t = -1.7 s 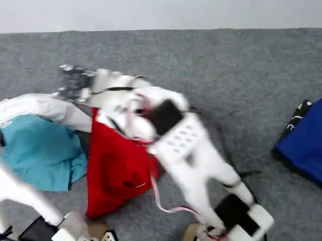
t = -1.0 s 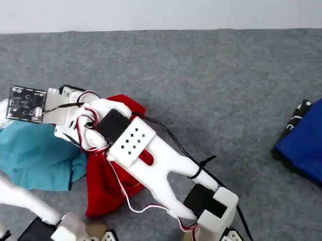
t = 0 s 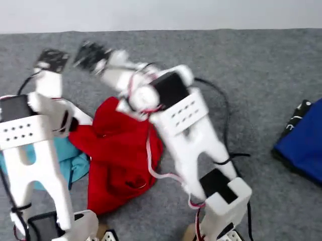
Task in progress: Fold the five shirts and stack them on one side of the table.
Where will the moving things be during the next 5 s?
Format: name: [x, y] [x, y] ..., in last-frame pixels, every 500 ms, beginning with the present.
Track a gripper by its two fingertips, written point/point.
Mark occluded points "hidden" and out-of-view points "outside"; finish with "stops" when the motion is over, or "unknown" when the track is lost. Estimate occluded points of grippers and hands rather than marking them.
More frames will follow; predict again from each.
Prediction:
red shirt: [118, 153] [119, 153] [120, 152] [118, 151] [116, 149] [107, 146] [78, 154] [67, 163] [68, 164] [69, 163] [69, 161]
left gripper: [65, 123]/[76, 126] [81, 125]/[91, 128] [97, 127]/[105, 131] [98, 122]/[105, 126] [91, 113]/[97, 115] [71, 111]/[76, 113] [16, 150]/[19, 154] [2, 171]/[5, 175] [4, 171]/[6, 175] [9, 172]/[12, 176] [4, 168]/[7, 172]
right gripper: [112, 108]/[123, 95] [157, 97]/[170, 87] [203, 87]/[218, 80] [221, 83]/[236, 76] [221, 83]/[236, 76] [221, 83]/[236, 76] [189, 88]/[203, 81] [115, 110]/[124, 98] [86, 131]/[91, 119] [86, 131]/[88, 126] [88, 116]/[91, 112]

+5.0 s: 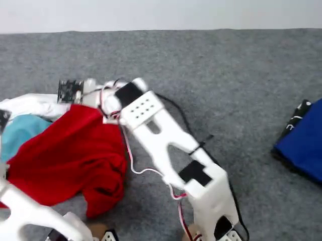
red shirt: [69, 161] [64, 151] [56, 162] [56, 166] [56, 168] [56, 168] [56, 170] [57, 171] [60, 169] [63, 157] [79, 116]
left gripper: [4, 168]/[7, 172] [3, 119]/[8, 122] outside outside outside [0, 175]/[2, 179] [1, 173]/[3, 177] [2, 169]/[5, 173] [2, 167]/[5, 171] [2, 151]/[6, 155] [6, 90]/[11, 93]
right gripper: [88, 116]/[91, 112] [143, 84]/[146, 80] [147, 84]/[155, 75] [96, 111]/[104, 99] [67, 140]/[74, 126] [54, 154]/[59, 142] [49, 155]/[53, 146] [49, 156]/[53, 147] [60, 145]/[63, 139] [73, 124]/[76, 120] [100, 69]/[104, 65]

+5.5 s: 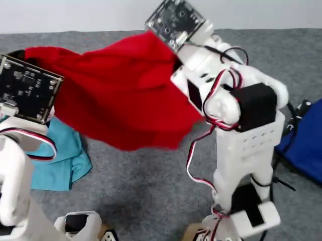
red shirt: [123, 92] [136, 113] [142, 105] [143, 80] [163, 131] [160, 136] [158, 142] [157, 145] [157, 145] [157, 146] [156, 129]
left gripper: [24, 52]/[29, 57] [56, 88]/[61, 92] [73, 85]/[78, 89] [74, 53]/[79, 57] [109, 120]/[113, 124] [100, 128]/[104, 132] [90, 136]/[95, 140] [87, 140]/[91, 143] [88, 141]/[92, 145] [90, 139]/[94, 143] [91, 105]/[96, 109]
right gripper: [157, 38]/[162, 34] [163, 66]/[167, 62] [168, 63]/[173, 59] [174, 44]/[180, 40] [185, 105]/[193, 96] [176, 127]/[183, 115] [166, 149]/[173, 134] [161, 157]/[167, 142] [160, 152]/[164, 142] [158, 140]/[161, 135] [187, 106]/[191, 102]

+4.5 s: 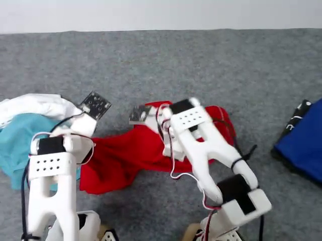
red shirt: [157, 146] [156, 129] [142, 115] [94, 125] [88, 141] [93, 157] [86, 162] [75, 163] [69, 164] [69, 164] [76, 160]
left gripper: [90, 139]/[94, 143] [91, 105]/[96, 109] [71, 52]/[76, 58] [59, 43]/[65, 50] [50, 80]/[55, 85] [40, 124]/[43, 128] [24, 146]/[27, 150] [7, 164]/[10, 168] [0, 171]/[3, 175] [0, 171]/[3, 175] [9, 153]/[13, 157]
right gripper: [158, 140]/[161, 135] [187, 106]/[191, 102] [238, 98]/[243, 94] [257, 102]/[263, 98] [230, 114]/[237, 107] [193, 127]/[203, 117] [144, 136]/[154, 125] [93, 145]/[101, 131] [66, 153]/[72, 141] [70, 150]/[72, 145] [83, 132]/[86, 127]

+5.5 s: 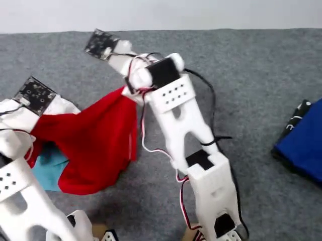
red shirt: [91, 145] [85, 133] [64, 133] [75, 143] [69, 143] [61, 150] [59, 152] [59, 152] [59, 152] [59, 152] [76, 145]
left gripper: [30, 127]/[34, 131] [21, 98]/[26, 101] [15, 59]/[21, 62] [23, 103]/[36, 109] [24, 146]/[39, 158] [24, 165]/[38, 176] [25, 172]/[36, 181] [28, 176]/[33, 180] [27, 174]/[32, 178] [27, 172]/[31, 176] [29, 136]/[33, 140]
right gripper: [122, 91]/[126, 87] [146, 64]/[150, 60] [179, 36]/[184, 31] [177, 76]/[187, 68] [121, 104]/[132, 93] [80, 127]/[85, 113] [68, 143]/[65, 130] [71, 144]/[69, 138] [73, 142]/[72, 137] [76, 141]/[74, 136] [94, 108]/[95, 103]

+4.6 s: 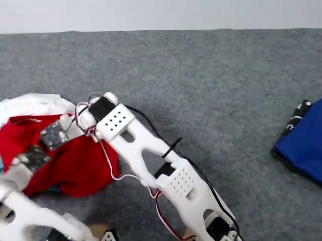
red shirt: [59, 152] [80, 143] [101, 125] [132, 101] [153, 88] [169, 93] [184, 129] [183, 130] [182, 132] stops
left gripper: [27, 172]/[31, 175] [29, 128]/[34, 131] [46, 98]/[51, 101] [67, 81]/[74, 84] [78, 44]/[85, 49] [93, 52]/[99, 57] [88, 93]/[111, 92] [114, 119]/[132, 126] [140, 145]/[152, 160] [155, 159]/[162, 169] [155, 153]/[159, 157]
right gripper: [76, 141]/[75, 136] [98, 99]/[100, 95] [134, 63]/[137, 59] [187, 40]/[191, 35] [231, 43]/[237, 38] [249, 45]/[255, 39] [227, 82]/[232, 78] [224, 89]/[230, 85] [222, 95]/[227, 92] [220, 98]/[225, 94] [224, 98]/[229, 94]

